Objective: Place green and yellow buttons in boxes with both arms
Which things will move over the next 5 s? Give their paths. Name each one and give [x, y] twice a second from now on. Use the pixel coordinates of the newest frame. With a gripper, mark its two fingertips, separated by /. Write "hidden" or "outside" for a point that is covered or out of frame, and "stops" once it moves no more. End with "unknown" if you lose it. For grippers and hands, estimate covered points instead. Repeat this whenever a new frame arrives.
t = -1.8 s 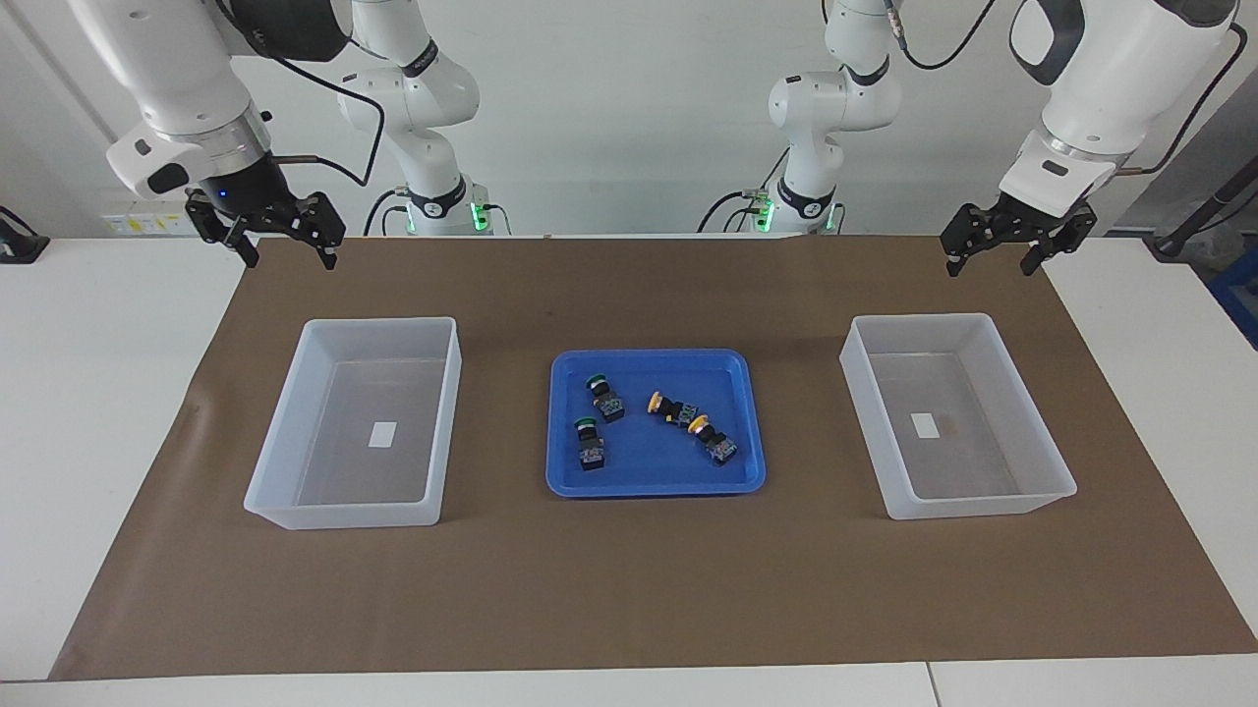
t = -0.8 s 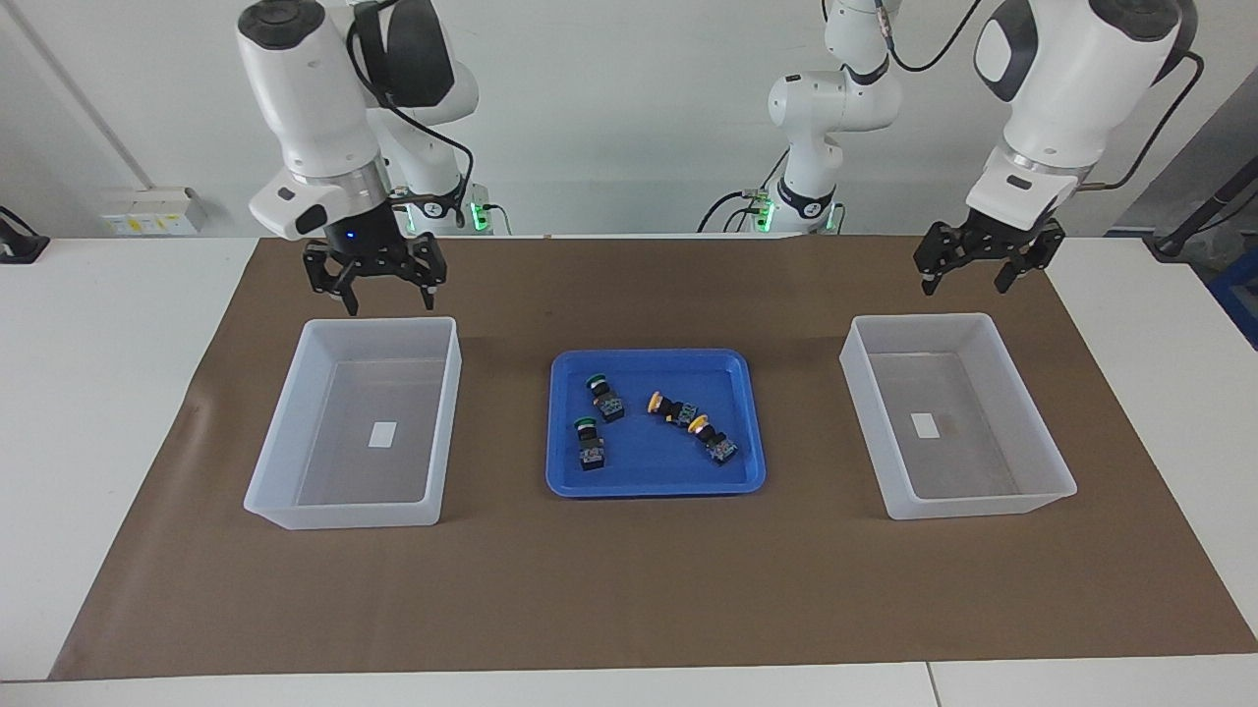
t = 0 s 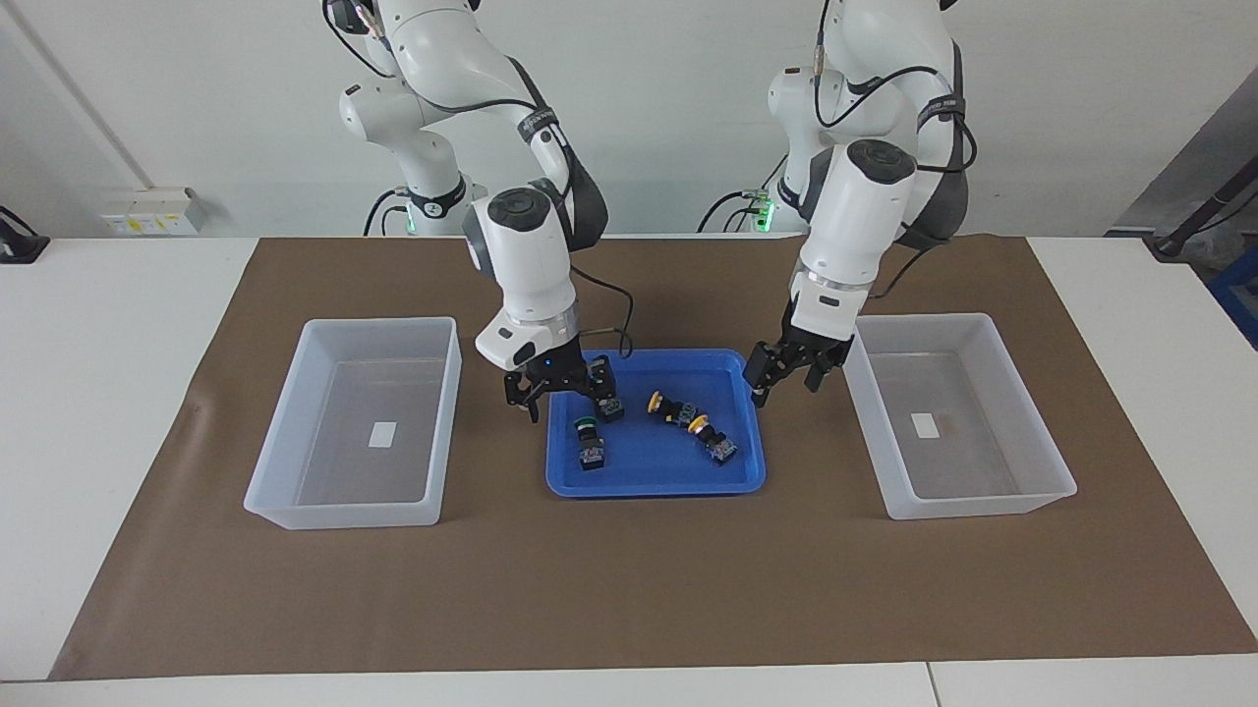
green button: [590, 442] [590, 442] [590, 442] [593, 442] [559, 432] [476, 420] [364, 443] stops
yellow button: [712, 438] [712, 438] [712, 438] [712, 438] [713, 439] [731, 444] [833, 453] [967, 446] [950, 431] [935, 426] [923, 430]
robot's left gripper: [761, 403]/[809, 389] [721, 446]/[762, 426] [701, 457]/[741, 437] [691, 454]/[730, 436] [702, 454]/[723, 445] [709, 455]/[731, 446] [812, 461]/[835, 450] [964, 446]/[990, 441] [939, 429]/[964, 427] [912, 421]/[958, 418] [871, 406]/[924, 392]
robot's right gripper: [537, 419]/[595, 415] [561, 440]/[616, 434] [569, 441]/[623, 434] [585, 445]/[610, 440] [579, 436]/[602, 432] [462, 416]/[489, 412] [350, 442]/[377, 434] [347, 452]/[373, 443] [330, 453]/[390, 430] [437, 423]/[498, 404] [550, 410]/[603, 388]

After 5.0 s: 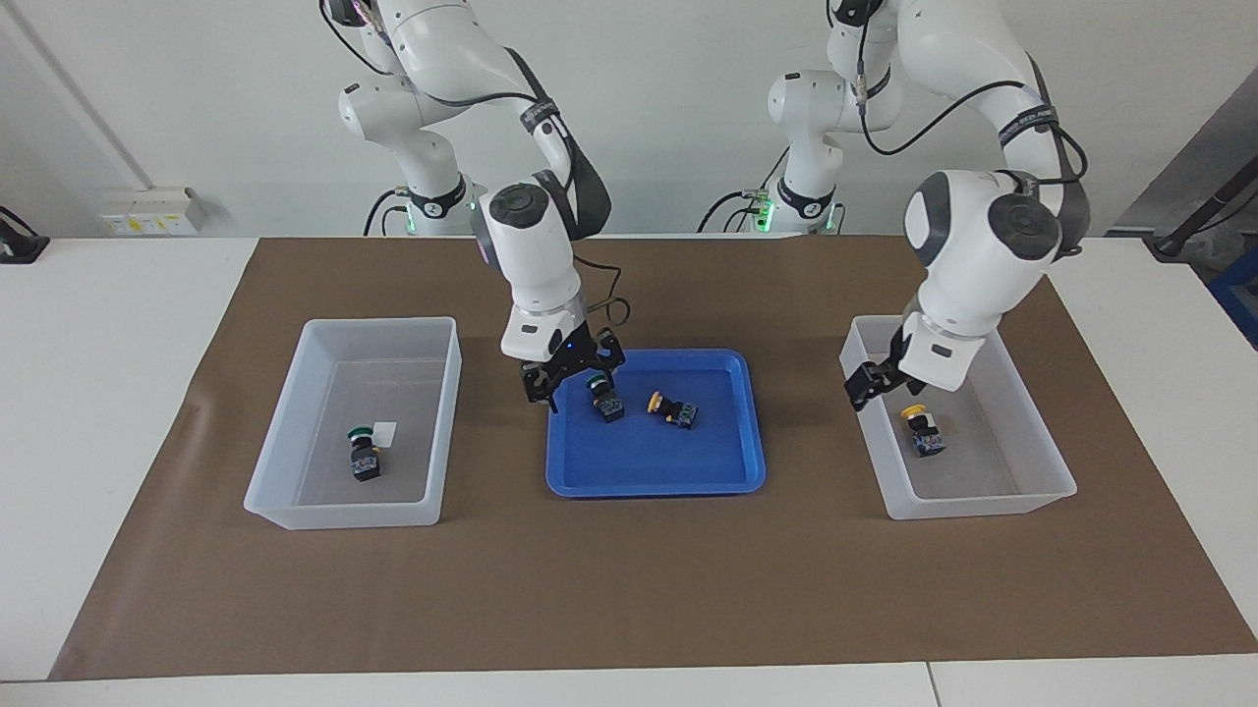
green button: [605, 397] [605, 397] [600, 399] [532, 403] [450, 407] [388, 410] [400, 409] stops
yellow button: [672, 409] [672, 409] [672, 409] [672, 409] [675, 410] [696, 419] [775, 437] [930, 428] [976, 419] [949, 412] [946, 416]
robot's left gripper: [860, 406]/[911, 391] [749, 419]/[787, 389] [707, 435]/[727, 398] [671, 430]/[690, 394] [659, 425]/[674, 397] [675, 433]/[681, 420] [765, 455]/[772, 440] [908, 428]/[921, 417] [964, 417]/[981, 413] [932, 410]/[949, 409] [948, 402]/[997, 401]
robot's right gripper: [555, 410]/[607, 388] [578, 417]/[623, 395] [591, 416]/[611, 406] [533, 411]/[557, 403] [430, 422]/[457, 414] [378, 422]/[404, 413] [391, 421]/[415, 413] [362, 426]/[419, 407] [341, 410]/[405, 399] [327, 364]/[395, 359] [280, 292]/[356, 290]

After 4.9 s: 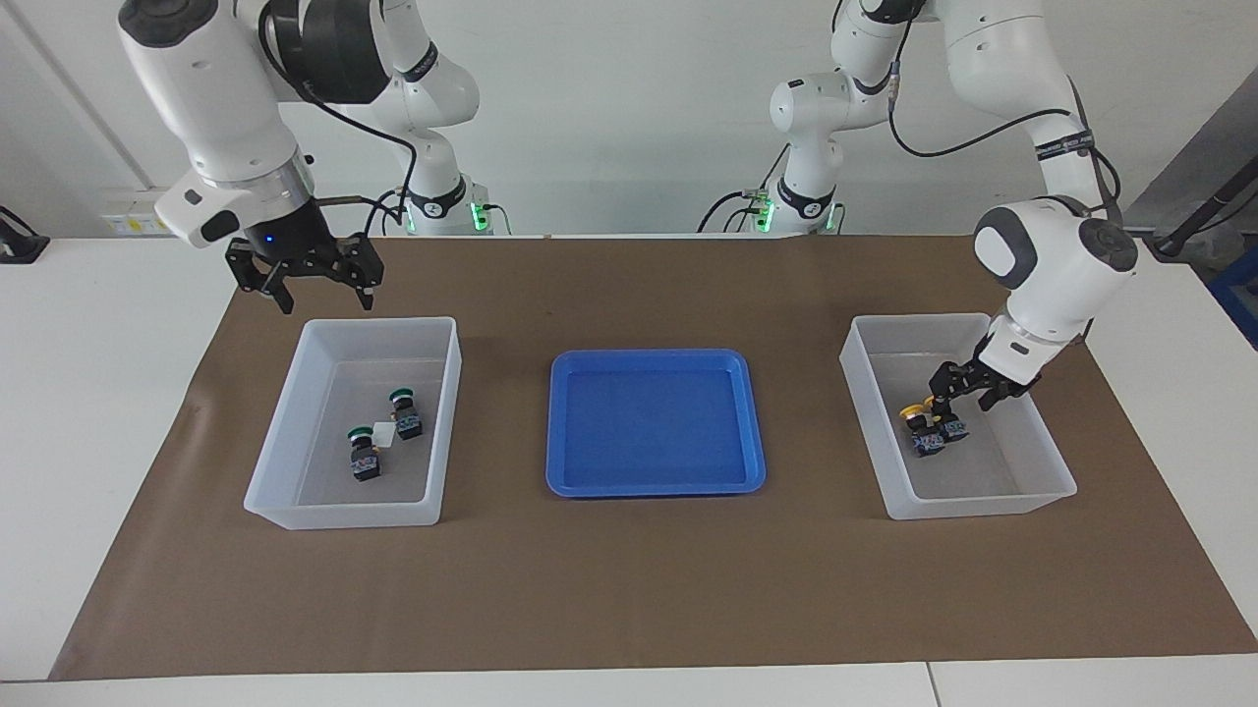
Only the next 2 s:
robot's left gripper: [941, 408]/[983, 407] [965, 370]/[1020, 372] [943, 276]/[1008, 280] [958, 258]/[1025, 260] [959, 258]/[1026, 260]
robot's right gripper: [291, 309]/[365, 306] [273, 278]/[350, 277] [279, 269]/[355, 268] stops

